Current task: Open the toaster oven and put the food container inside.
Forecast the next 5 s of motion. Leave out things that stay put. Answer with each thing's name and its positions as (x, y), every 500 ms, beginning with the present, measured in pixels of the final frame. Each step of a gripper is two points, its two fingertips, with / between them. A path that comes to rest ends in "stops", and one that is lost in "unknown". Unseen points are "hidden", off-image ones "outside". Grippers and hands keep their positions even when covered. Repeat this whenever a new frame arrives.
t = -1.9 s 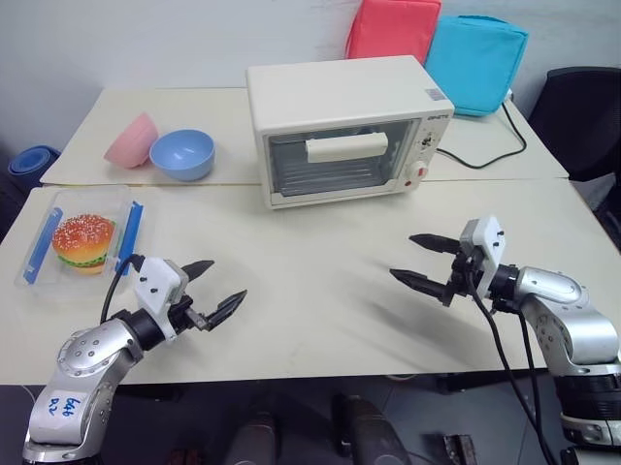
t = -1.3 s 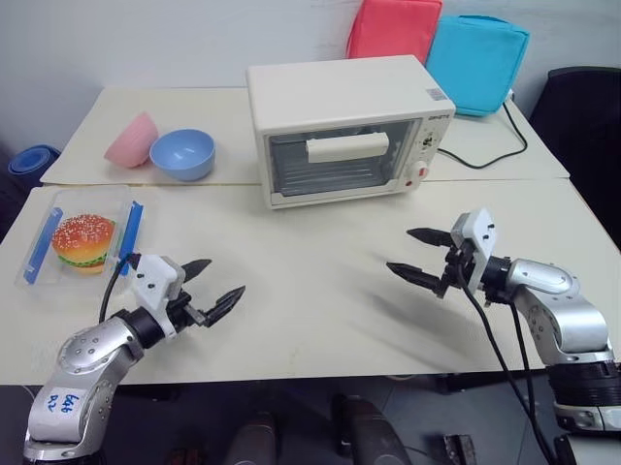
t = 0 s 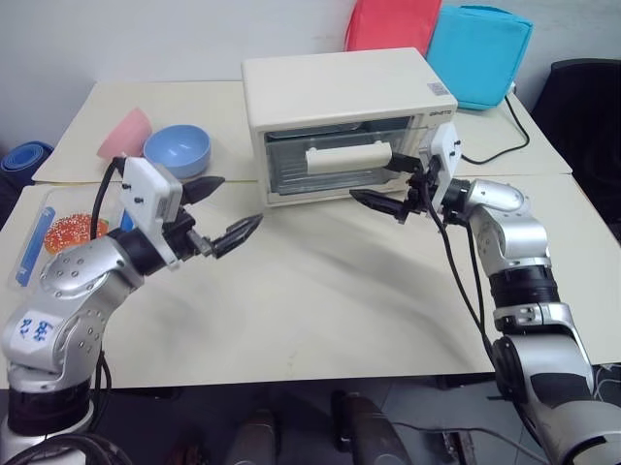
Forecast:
glass toaster oven door with white handle: (338, 163) (341, 179) (345, 195) (342, 217) (339, 227) stops
clear blue-latched food container with burger: (74, 241) (75, 241) (77, 241) (75, 244) (71, 245) (70, 245) (70, 245) (70, 245) (68, 244) (79, 245) (127, 243)
left gripper: (225, 179)/(263, 215) (250, 189)/(275, 214) (275, 199)/(288, 213) (294, 231)/(297, 236) (232, 235)/(248, 245) (140, 243)/(152, 253) (53, 247)/(60, 260) (31, 268)/(38, 288) (50, 273)/(53, 282) (47, 281)/(50, 291) (77, 257)/(79, 265)
right gripper: (371, 158)/(349, 192) (391, 187)/(370, 221) (412, 215)/(391, 249) (431, 236)/(412, 273) (370, 213)/(365, 264) (345, 213)/(344, 264) (333, 218)/(331, 266) (331, 221)/(328, 270) (329, 220)/(324, 268) (330, 218)/(324, 265) (349, 219)/(341, 263)

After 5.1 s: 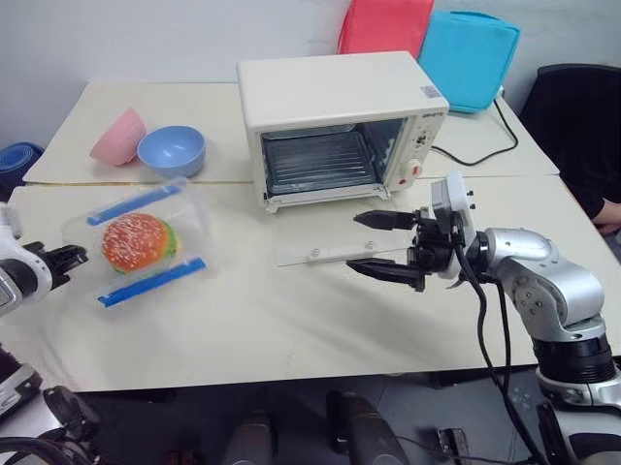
glass toaster oven door with white handle: (339, 229) (339, 229) (339, 229) (339, 229) (339, 229) (339, 229) (339, 229) (339, 229) (339, 229) (337, 221) (326, 155)
clear blue-latched food container with burger: (139, 242) (287, 216) (338, 205) (342, 213) (343, 213) (336, 196) (328, 160) (326, 155) stops
left gripper: (85, 250)/(87, 258) (233, 202)/(232, 214) (286, 200)/(289, 208) (295, 170)/(297, 175) (256, 233)/(258, 238) (311, 233)/(312, 238) (299, 181)/(301, 185) (273, 180)/(275, 185) (188, 205)/(206, 250) (189, 194)/(207, 243) (176, 183)/(194, 231)
right gripper: (353, 219)/(345, 263) (408, 218)/(394, 257) (440, 216)/(419, 254) (438, 221)/(415, 257) (390, 256)/(386, 266) (368, 227)/(368, 231) (343, 182)/(343, 186) (359, 199)/(358, 202) (385, 261)/(385, 264) (382, 231)/(382, 235) (464, 168)/(441, 197)

